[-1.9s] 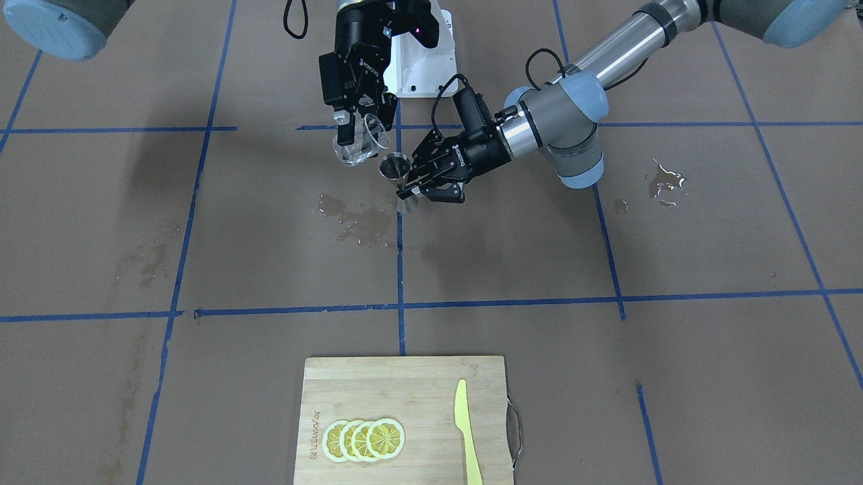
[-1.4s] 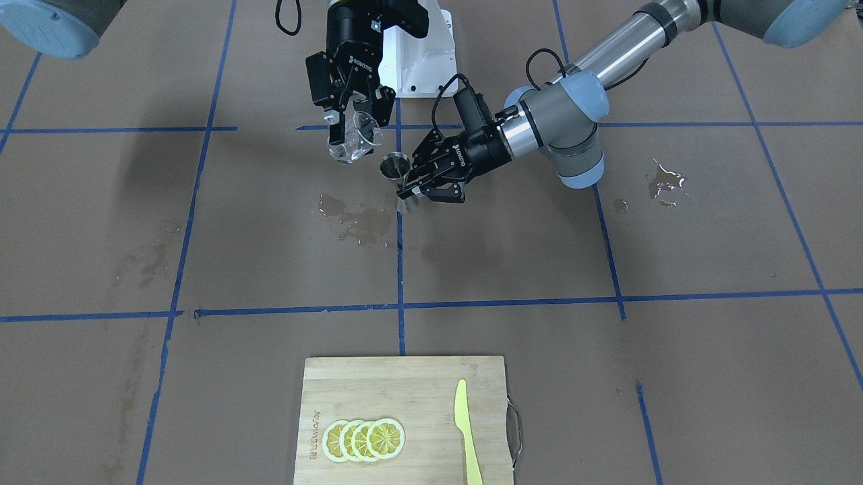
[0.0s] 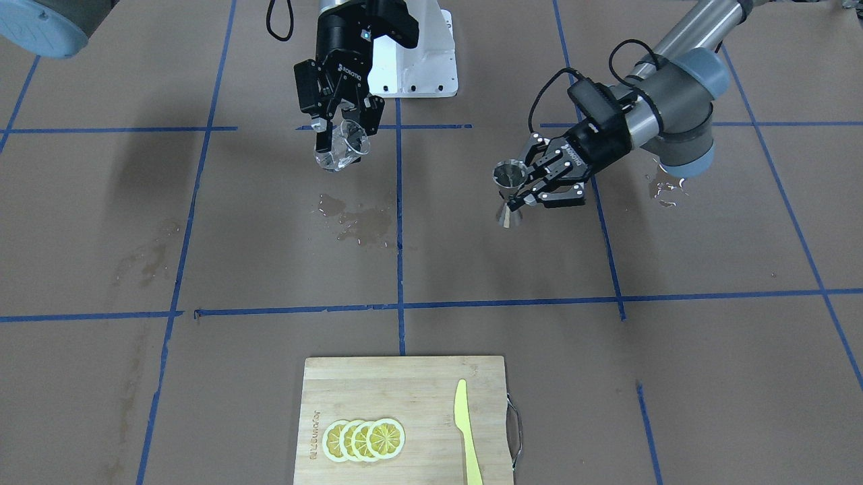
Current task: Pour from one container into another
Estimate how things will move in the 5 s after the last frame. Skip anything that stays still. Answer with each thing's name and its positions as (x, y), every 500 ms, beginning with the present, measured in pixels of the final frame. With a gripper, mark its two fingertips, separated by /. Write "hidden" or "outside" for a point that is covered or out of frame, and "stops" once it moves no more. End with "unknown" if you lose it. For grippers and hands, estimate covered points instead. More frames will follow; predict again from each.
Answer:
steel jigger: (508, 191) (596, 171) (654, 158) (708, 146) (740, 141) (738, 146) (736, 149) (719, 149) (700, 148) (675, 151) (661, 151)
robot's left gripper: (500, 208)/(494, 199) (588, 190)/(580, 181) (660, 159)/(650, 151) (725, 154)/(714, 147) (755, 157)/(743, 150) (736, 160)/(727, 153) (732, 165)/(722, 160) (717, 167)/(707, 163) (700, 160)/(690, 157) (674, 164)/(664, 161) (666, 164)/(655, 161)

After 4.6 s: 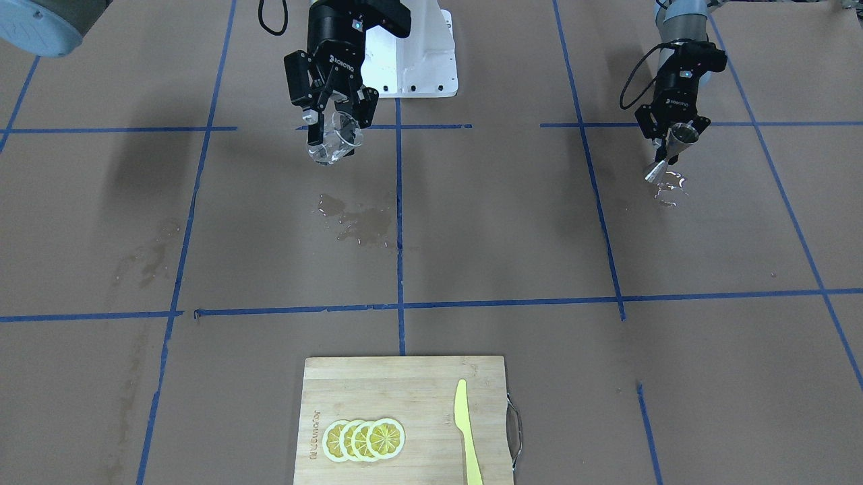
steel jigger: (672, 151) (659, 151) (647, 152) (639, 153) (637, 154) (635, 155) (633, 156) (631, 158) stops
robot's left gripper: (673, 164)/(662, 162) (664, 164)/(653, 162) (649, 164)/(638, 162) (642, 165)/(632, 162) (644, 165)/(634, 163) (637, 166)/(627, 163) (632, 167)/(622, 164) (631, 169)/(621, 165) stops

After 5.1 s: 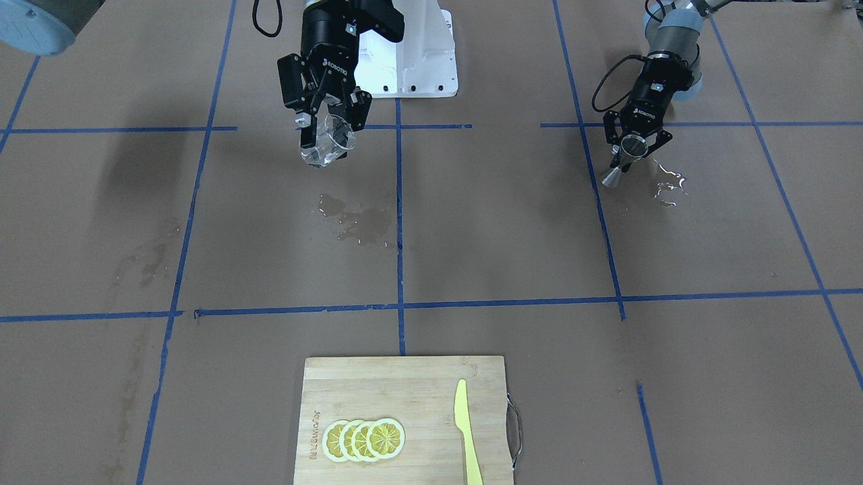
robot's left gripper: (624, 172)/(614, 168) (622, 174)/(613, 170) (624, 178)/(614, 174) (623, 178)/(614, 174) (623, 178)/(614, 174) (621, 178)/(612, 174) (621, 178)/(612, 174) (622, 179)/(611, 174) (624, 180)/(611, 174) (626, 180)/(609, 173) (641, 180)/(601, 162)

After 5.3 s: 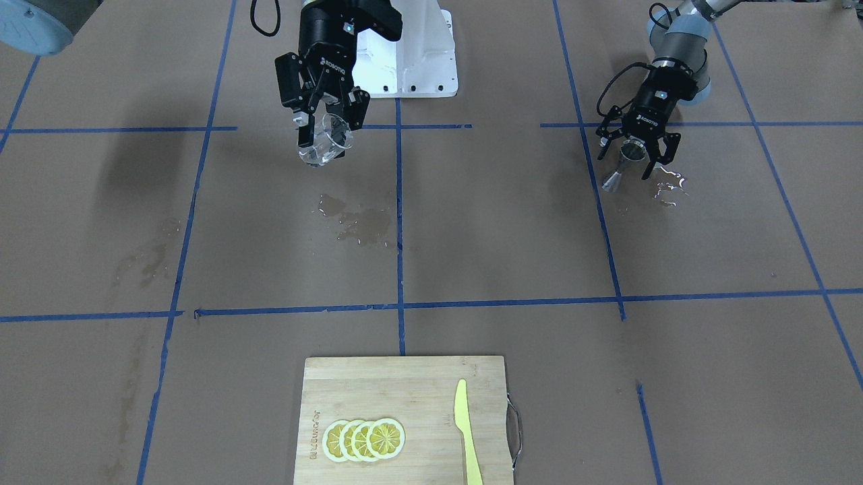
robot's left gripper: (642, 179)/(602, 160) (648, 174)/(606, 154) (663, 165)/(620, 144) (694, 157)/(647, 135) (737, 180)/(684, 159) (798, 223)/(739, 202) outside/(829, 233) outside outside outside outside

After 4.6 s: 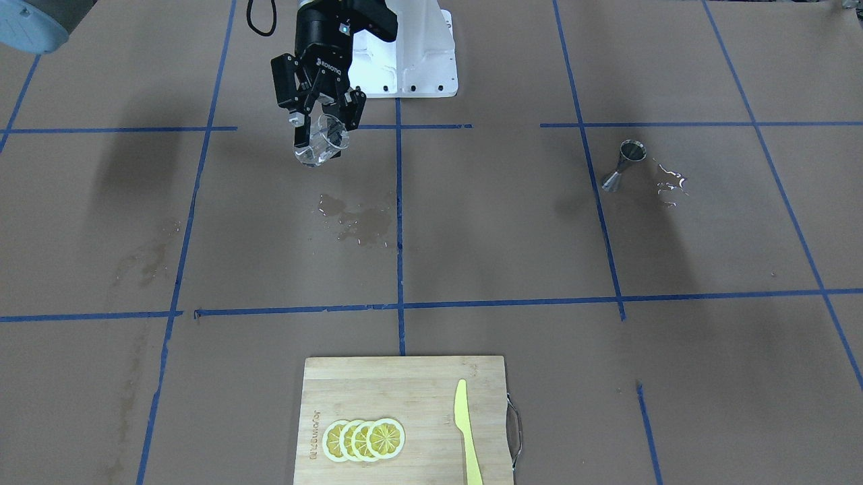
clear glass cup: (321, 141) (321, 141) (305, 149) (287, 158) (255, 170) (210, 189) (187, 214) (169, 221) (165, 224) stops
robot's right gripper: (331, 160)/(302, 151) (332, 160)/(302, 151) (329, 162)/(298, 153) (306, 173)/(273, 169) (270, 188)/(236, 185) (223, 208)/(190, 207) (201, 228)/(172, 231) (183, 235)/(154, 237) stops

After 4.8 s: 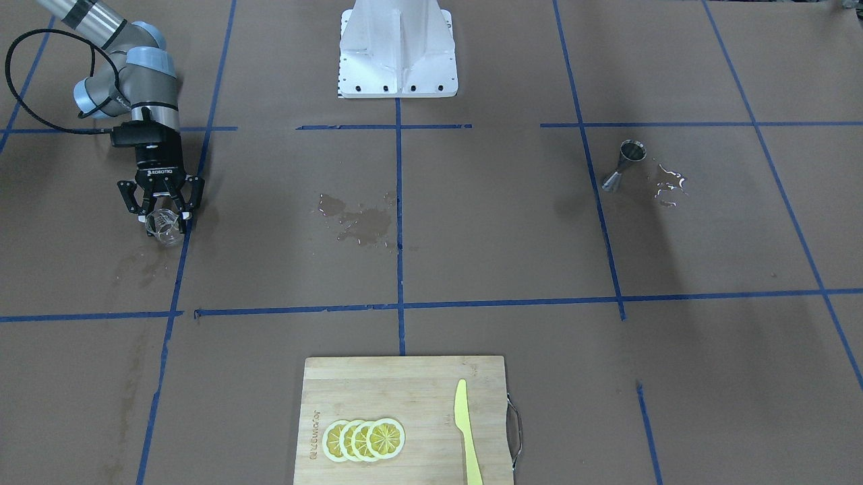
robot's right gripper: (183, 238)/(155, 240) (187, 235)/(150, 239) (194, 229)/(143, 234) (177, 213)/(123, 220) (162, 221)/(106, 229) (57, 271)/outside outside outside outside outside outside

